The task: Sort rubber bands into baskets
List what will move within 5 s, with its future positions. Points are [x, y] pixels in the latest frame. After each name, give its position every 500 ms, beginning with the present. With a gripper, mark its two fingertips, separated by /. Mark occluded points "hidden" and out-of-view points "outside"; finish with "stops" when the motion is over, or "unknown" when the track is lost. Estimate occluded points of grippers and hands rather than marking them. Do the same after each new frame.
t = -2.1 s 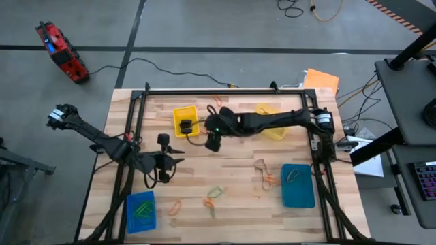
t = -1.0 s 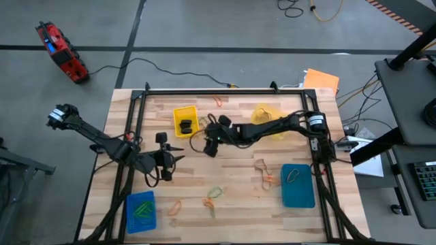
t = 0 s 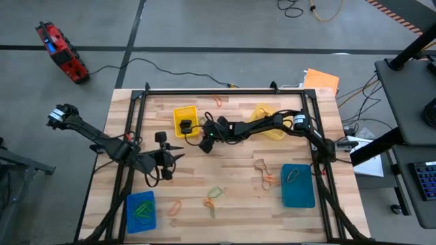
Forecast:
orange rubber band: [206, 131] hidden hidden hidden hidden [298, 181] stops
robot's right gripper: [203, 136]/[207, 131] [207, 132]/[207, 132] [221, 140]/[221, 140] [252, 163]/[252, 163] [296, 175]/[296, 175] [296, 175]/[299, 174] [283, 173]/[288, 168] [266, 181]/[268, 173] [271, 186]/[272, 178] [272, 180]/[273, 176] [268, 180]/[268, 179]

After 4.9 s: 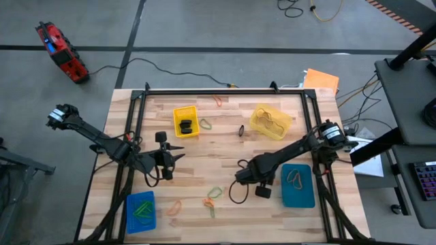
robot's left gripper: [184, 148]/[185, 153] [184, 148]/[185, 153] [184, 148]/[185, 153] [184, 148]/[185, 153] [184, 148]/[185, 153] [184, 148]/[185, 153] [184, 148]/[185, 153] [185, 148]/[185, 153] [185, 149]/[186, 154] [185, 167]/[185, 172] [192, 178]/[192, 183]
robot's right gripper: [269, 179]/[269, 179] [266, 178]/[266, 176] [265, 179]/[265, 172] [266, 178]/[266, 174] [266, 175]/[266, 174] [261, 168]/[261, 168] [276, 168]/[276, 168] [295, 170]/[295, 169] [275, 170]/[280, 164] [232, 179]/[233, 170] [225, 181]/[225, 175]

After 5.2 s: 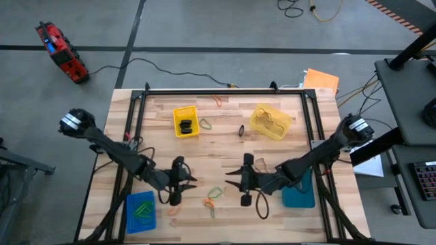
green rubber band: [215, 193] [215, 193] [215, 193] [215, 193] [215, 192] [214, 191] [207, 192] [181, 199] [146, 206] stops
robot's left gripper: [196, 181]/[196, 186] [202, 182]/[202, 187] [212, 183]/[212, 189] [213, 182]/[214, 190] [215, 184]/[215, 193] [215, 188]/[215, 188] [214, 186]/[214, 186] [181, 200]/[181, 200] [141, 198]/[141, 198] [141, 195]/[141, 197] [152, 193]/[151, 199]
robot's right gripper: [225, 180]/[226, 175] [236, 162]/[236, 161] stops

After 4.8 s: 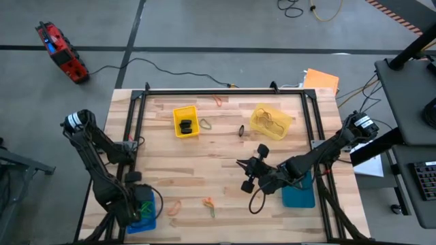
robot's left gripper: [142, 195]/[142, 200] [164, 185]/[164, 190] [168, 187]/[168, 189] [179, 175]/[179, 177] [178, 173]/[178, 175] [175, 169]/[175, 171] stops
robot's right gripper: [237, 162]/[237, 161] [230, 151]/[231, 151] [229, 121]/[229, 121] [232, 110]/[233, 109] [225, 104]/[226, 104] [216, 101]/[216, 100] [215, 101]/[215, 101] [219, 101]/[219, 101] [216, 102]/[218, 101] [215, 106]/[218, 104] [216, 109]/[217, 108]

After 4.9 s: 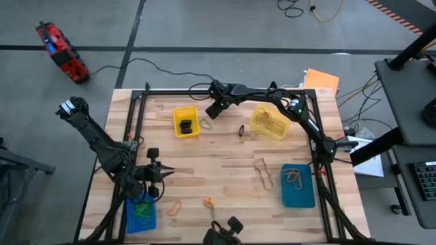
robot's right gripper: [216, 110]/[218, 108] [217, 108]/[217, 108] [220, 109]/[220, 109] [251, 143]/[251, 143] [287, 179]/[287, 179] [300, 189]/[300, 189] [297, 188]/[300, 186] [278, 173]/[282, 170] [259, 165]/[263, 161] [255, 172]/[259, 168] [254, 171]/[257, 168]

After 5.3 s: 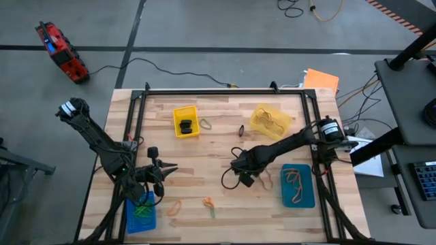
large tan rubber band: [263, 174] hidden hidden hidden [266, 121] stops
robot's right gripper: [254, 170]/[255, 170] [235, 167]/[235, 167] [213, 139]/[213, 139] [238, 112]/[238, 112] [262, 99]/[262, 99] [269, 109]/[269, 109] [267, 110]/[267, 110] [265, 111]/[267, 108] [254, 111]/[256, 108] [233, 124]/[235, 121] [231, 133]/[233, 130]

